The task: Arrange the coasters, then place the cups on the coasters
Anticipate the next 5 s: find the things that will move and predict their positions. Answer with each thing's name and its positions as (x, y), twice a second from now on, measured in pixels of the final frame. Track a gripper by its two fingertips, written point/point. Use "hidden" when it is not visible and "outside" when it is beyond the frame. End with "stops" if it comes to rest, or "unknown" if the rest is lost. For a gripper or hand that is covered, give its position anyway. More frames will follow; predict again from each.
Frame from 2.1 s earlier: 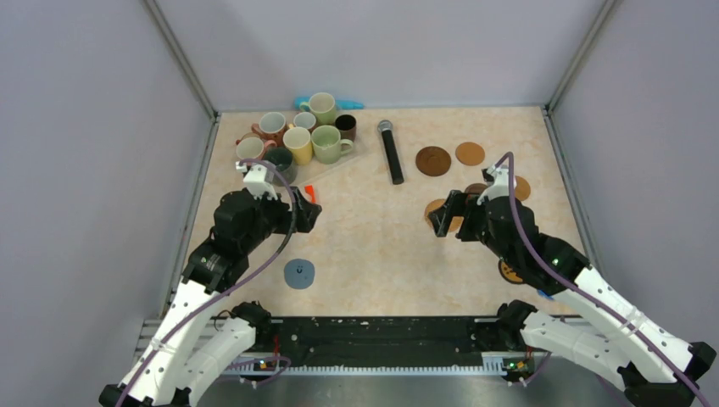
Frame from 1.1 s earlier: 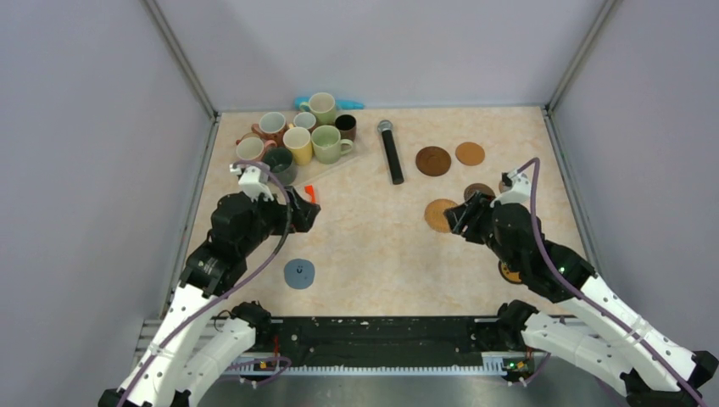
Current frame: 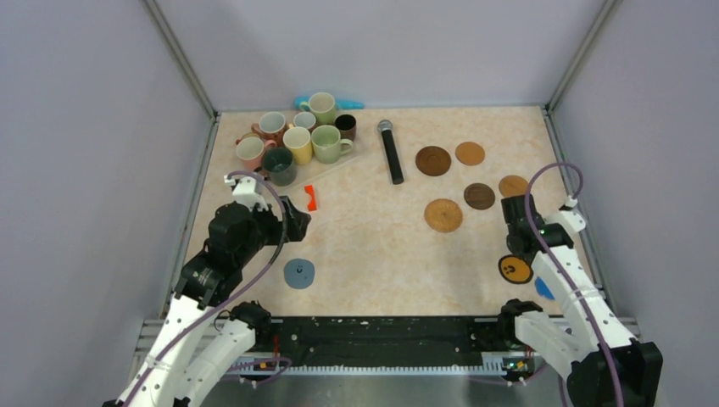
orange coaster with black rim: (515, 269) (515, 269) (514, 268) (511, 262) (508, 258) (504, 255) stops
robot's right gripper: (526, 246)/(527, 246) (533, 265)/(534, 265) (529, 264)/(529, 265) (512, 250)/(513, 251) (490, 249)/(490, 249) (511, 245)/(512, 245) (501, 251)/(501, 252) (477, 253)/(477, 254) (507, 225)/(512, 229) (522, 240)/(527, 245) (518, 246)/(525, 254)

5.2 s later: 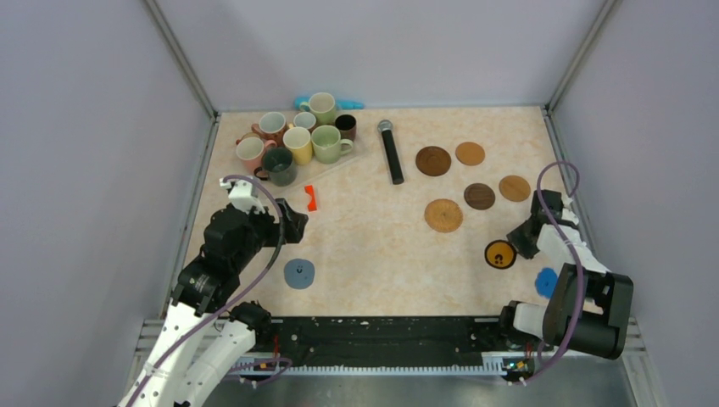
orange coaster with black rim: (500, 254) (458, 260) (431, 267) (420, 270) stops
robot's right gripper: (512, 243)/(518, 251) (465, 247)/(471, 254) (441, 255)/(447, 260) (436, 255)/(444, 259) (505, 237)/(514, 248) (538, 257)/(547, 280) (531, 257)/(542, 277) (515, 242)/(524, 259) (558, 258)/(568, 287) (560, 263)/(569, 293) (557, 266)/(565, 296)

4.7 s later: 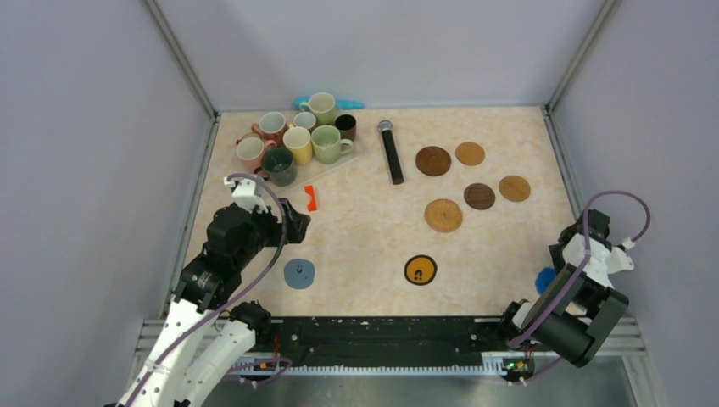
orange coaster with black rim: (420, 270) (420, 270) (420, 270) (420, 270) (420, 270) (420, 270) (420, 270) (420, 270) (419, 270) (414, 271) (398, 279)
blue flower-shaped coaster: (550, 283) (550, 282) (545, 278) (534, 271) (523, 269) (518, 267) (491, 261) (469, 265) (454, 273) (449, 278) (449, 278)
robot's right gripper: (558, 265)/(567, 295) (557, 264)/(565, 294) (554, 262)/(565, 291) (537, 244)/(547, 271) (531, 245)/(541, 273) (525, 250)/(537, 275) (490, 240)/(506, 260) (465, 240)/(480, 258) (448, 245)/(463, 262) (428, 247)/(444, 262) (395, 254)/(412, 266)

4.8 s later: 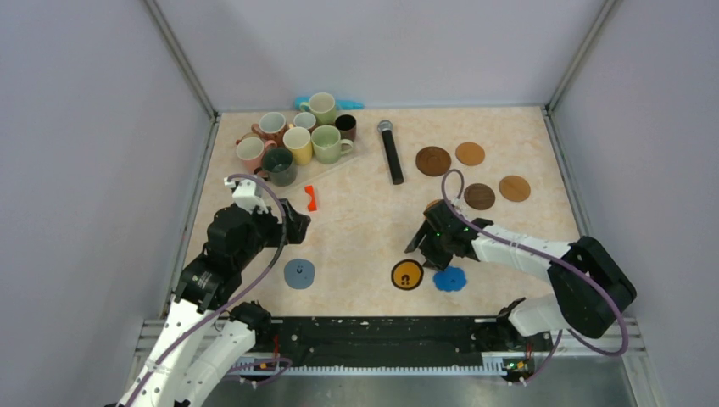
orange coaster with black rim: (407, 274) (386, 286) stops
robot's left gripper: (278, 219)/(308, 217) (278, 219)/(308, 217) (278, 219)/(308, 217) (278, 219)/(308, 218) (278, 219)/(308, 218) (278, 219)/(308, 218) (278, 219)/(308, 218) (278, 219)/(308, 218) (249, 220)/(282, 212) (224, 226)/(257, 211) (223, 226)/(256, 210)
robot's right gripper: (407, 251)/(424, 264) (376, 256)/(394, 267) (416, 254)/(443, 270) (443, 268)/(472, 286) (443, 272)/(470, 289) (438, 274)/(462, 291) (422, 244)/(443, 252) (391, 248)/(409, 248) (338, 242)/(353, 241) (281, 246)/(293, 244) (274, 260)/(285, 257)

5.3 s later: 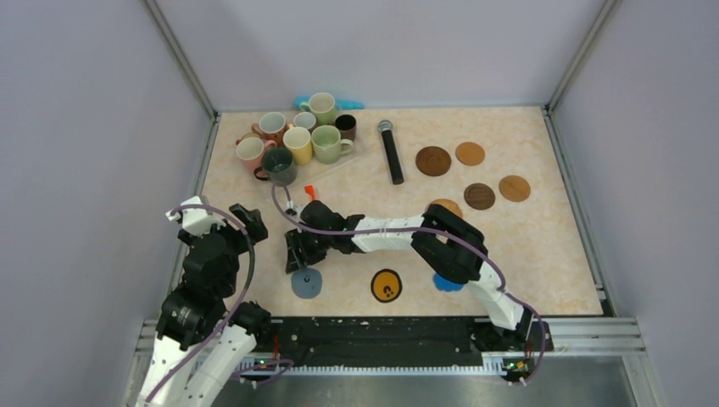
grey-blue round coaster: (307, 283) (307, 283) (307, 283) (307, 283) (308, 284) (315, 285) (330, 286) (337, 285) stops
robot's left gripper: (223, 226)/(256, 211) (227, 225)/(259, 211) (263, 233)/(290, 222) (290, 270)/(313, 258) (286, 285)/(310, 271) (298, 282)/(318, 270) (313, 284)/(331, 273) (321, 286)/(338, 275) (275, 263)/(293, 246) (217, 249)/(217, 248) (212, 273)/(212, 273)
robot's right gripper: (287, 272)/(297, 267) (304, 268)/(319, 259) (349, 256)/(365, 253) (389, 256)/(409, 255) (403, 248)/(422, 247) (404, 250)/(424, 249) (402, 252)/(422, 252) (400, 255)/(420, 255) (398, 260)/(417, 260) (395, 263)/(412, 262) (394, 266)/(412, 265)

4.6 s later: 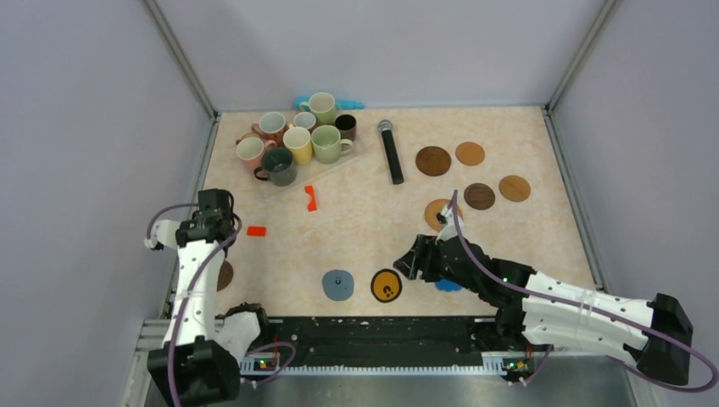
dark brown wooden coaster: (217, 274) (217, 274) (217, 274) (217, 274) (217, 274) (217, 274) (217, 274) (217, 274) (223, 275) (245, 281) (267, 284)
robot's left gripper: (211, 253)/(211, 253) (214, 274)/(214, 274) (223, 276)/(223, 276) (226, 278)/(226, 278) (239, 281)/(239, 281) (214, 270)/(214, 270) (220, 277)/(220, 277) (225, 277)/(225, 277) (231, 278)/(231, 278) (253, 284)/(253, 284) (276, 286)/(276, 286)

